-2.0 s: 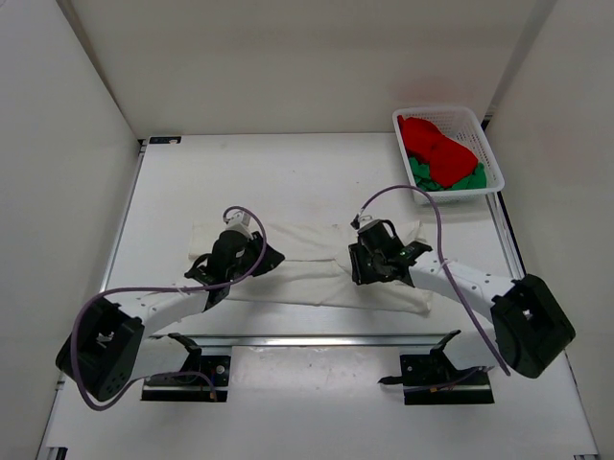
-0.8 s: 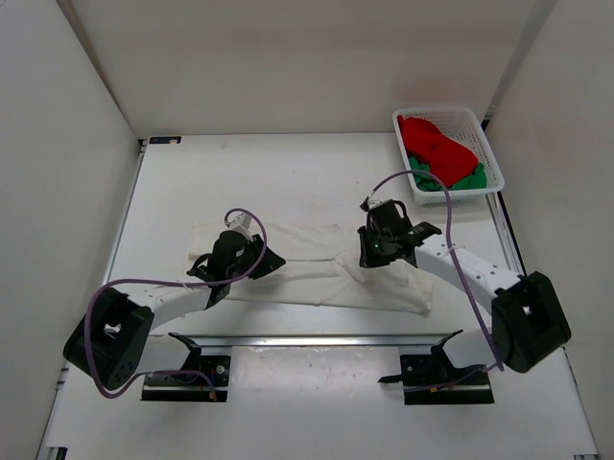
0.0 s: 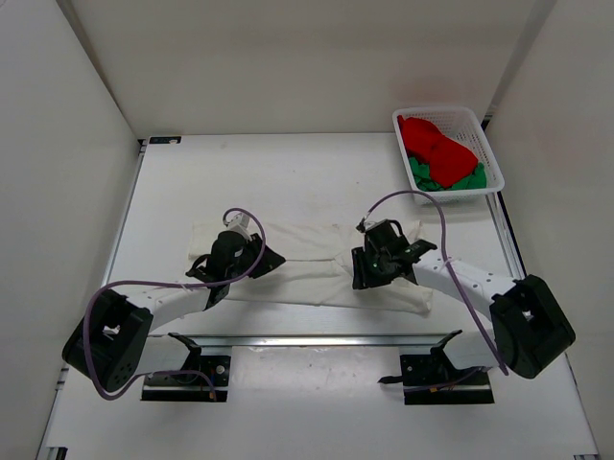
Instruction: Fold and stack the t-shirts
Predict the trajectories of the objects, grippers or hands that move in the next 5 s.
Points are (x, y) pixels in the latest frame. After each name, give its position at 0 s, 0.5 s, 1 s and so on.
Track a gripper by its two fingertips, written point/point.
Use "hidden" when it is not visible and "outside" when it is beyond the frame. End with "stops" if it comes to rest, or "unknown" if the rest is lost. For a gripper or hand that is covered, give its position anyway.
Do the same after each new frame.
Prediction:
robot's left gripper: (281, 260)/(284, 259) (282, 260)/(285, 259) (282, 261)/(285, 260) (275, 258)/(278, 257) (320, 269)/(323, 269) (328, 277)/(331, 276) (335, 287)/(337, 287) (340, 295)/(348, 294) (344, 288)/(349, 286) (351, 286)/(351, 286) (341, 286)/(341, 286)
robot's right gripper: (354, 286)/(365, 284) (352, 278)/(360, 277) (359, 272)/(361, 273) (340, 285)/(347, 288) (401, 273)/(409, 278) (398, 281)/(405, 286) (399, 274)/(401, 275) (394, 300)/(396, 302) (395, 289)/(397, 291) stops

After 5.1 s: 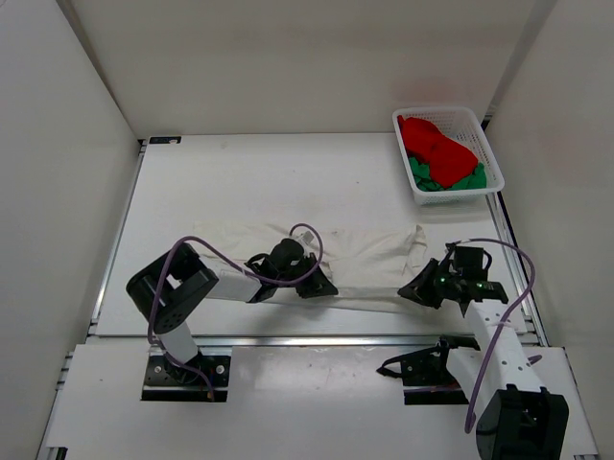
white t-shirt: (312, 266) (312, 267) (312, 267) (312, 267) (311, 267) (310, 267) (309, 266) (301, 259) (281, 229) (272, 215) (272, 215)
robot's left gripper: (337, 291)/(337, 291) (330, 294)/(337, 291) (320, 233)/(327, 230) (299, 238)/(304, 233) (296, 239)/(301, 235) (293, 238)/(297, 234) (288, 236)/(293, 229) (284, 236)/(289, 233) (255, 238)/(261, 234) (250, 257)/(257, 254) (249, 256)/(255, 254)
robot's right gripper: (400, 291)/(402, 293) (397, 290)/(408, 298) (418, 234)/(426, 241) (412, 228)/(417, 235) (409, 225)/(415, 233) (413, 231)/(414, 233) (417, 222)/(422, 229) (368, 249)/(371, 250) (315, 180)/(318, 181) (311, 137)/(316, 137) (315, 260)/(324, 259)

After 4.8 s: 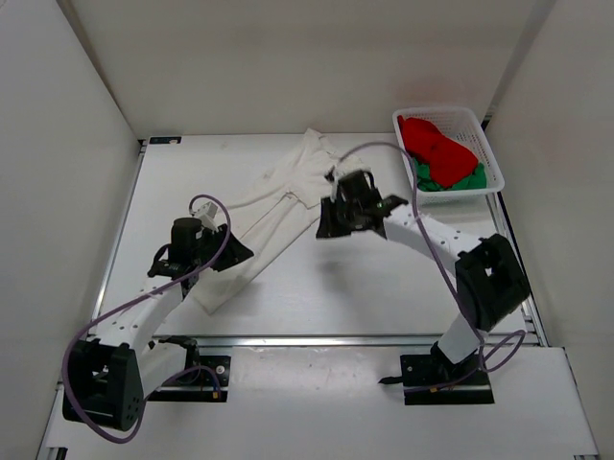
white t-shirt: (272, 215) (272, 215) (295, 229) (319, 233) (319, 233) (319, 234) (321, 226) (322, 216) (324, 206) (323, 207) (321, 213)
robot's left gripper: (245, 255)/(252, 253) (250, 256)/(257, 253) (257, 258)/(264, 256) (256, 284)/(269, 282) (257, 305)/(269, 304) (264, 314)/(264, 314) (269, 290)/(269, 290) (291, 211)/(291, 211) (289, 207)/(289, 207) (281, 210)/(287, 206) (283, 251)/(288, 248)
robot's right gripper: (316, 234)/(322, 234) (284, 252)/(293, 253) (315, 246)/(318, 247) (354, 262)/(363, 265) (343, 322)/(354, 324) (340, 324)/(343, 325) (340, 317)/(342, 318) (363, 232)/(365, 233) (361, 215)/(363, 216) (369, 207)/(373, 210) (352, 260)/(354, 260)

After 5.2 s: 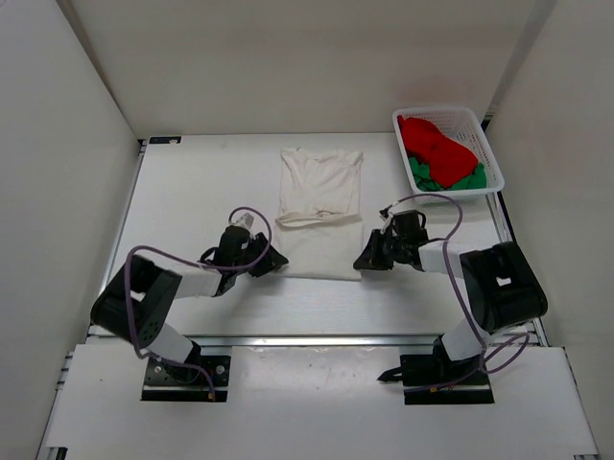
white t-shirt: (320, 215) (319, 219) (319, 219) (319, 219) (319, 219) (319, 220) (317, 226) (313, 233) (319, 224) (312, 199) (310, 200)
robot's left gripper: (280, 263)/(286, 260) (281, 257)/(288, 255) (281, 280)/(288, 277) (262, 273)/(272, 269) (270, 280)/(279, 278) (275, 279)/(276, 279) (271, 289)/(271, 289) (269, 250)/(269, 250) (270, 195)/(270, 195) (249, 182)/(258, 173) (294, 209)/(302, 205)
robot's right gripper: (355, 265)/(357, 265) (335, 248)/(338, 248) (301, 229)/(303, 229) (334, 232)/(336, 232) (362, 281)/(373, 285) (358, 281)/(362, 282) (357, 287)/(358, 287) (357, 269)/(359, 269) (362, 186)/(364, 187) (344, 143)/(352, 147) (332, 157)/(334, 158)

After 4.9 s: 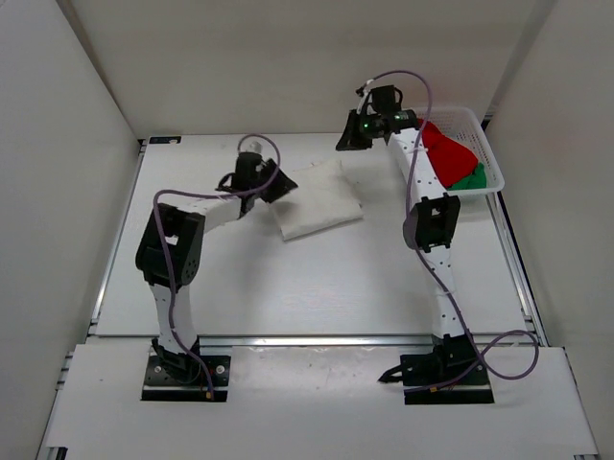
white t-shirt: (312, 199) (304, 204) (304, 204) (309, 199) (209, 176) (190, 174) (179, 174) (172, 173) stops
robot's left gripper: (286, 190)/(294, 185) (263, 219)/(276, 209) (260, 214)/(273, 205) (283, 200)/(283, 200) (177, 184)/(177, 184) (158, 210)/(158, 210) (150, 191)/(150, 190) (156, 209)/(156, 185) (260, 203)/(265, 201) (272, 214)/(277, 213) (284, 209)/(300, 211)
robot's right gripper: (337, 148)/(339, 149) (341, 138)/(349, 138) (342, 210)/(359, 209) (357, 239)/(359, 239) (344, 255)/(346, 255) (335, 264)/(337, 264) (334, 270)/(336, 270) (331, 261)/(350, 260) (360, 217)/(392, 218) (359, 204)/(391, 203) (344, 202)/(376, 199)

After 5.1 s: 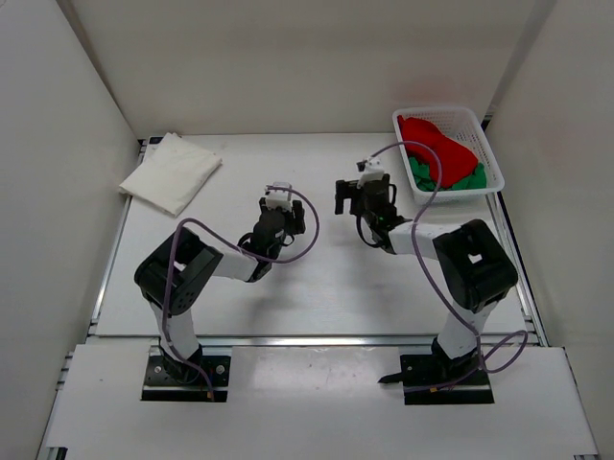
red t-shirt: (438, 150) (438, 150) (438, 150) (438, 150) (438, 150) (437, 151) (436, 151) (436, 151) (436, 151) (438, 139) (440, 125)
robot's left gripper: (284, 206)/(302, 208) (273, 203)/(287, 201) (273, 210)/(294, 207) (296, 212)/(298, 212) (287, 239)/(287, 239) (288, 245)/(291, 246) (291, 251)/(295, 252) (286, 248)/(290, 248) (285, 249)/(288, 249) (286, 251)/(290, 251) (274, 233)/(277, 232)
robot's right gripper: (337, 195)/(369, 191) (340, 212)/(372, 205) (341, 208)/(373, 202) (344, 199)/(347, 199) (356, 191)/(358, 190) (433, 149)/(446, 153) (420, 148)/(434, 152) (414, 142)/(428, 145) (416, 144)/(429, 146) (425, 132)/(429, 132) (415, 43)/(420, 42)

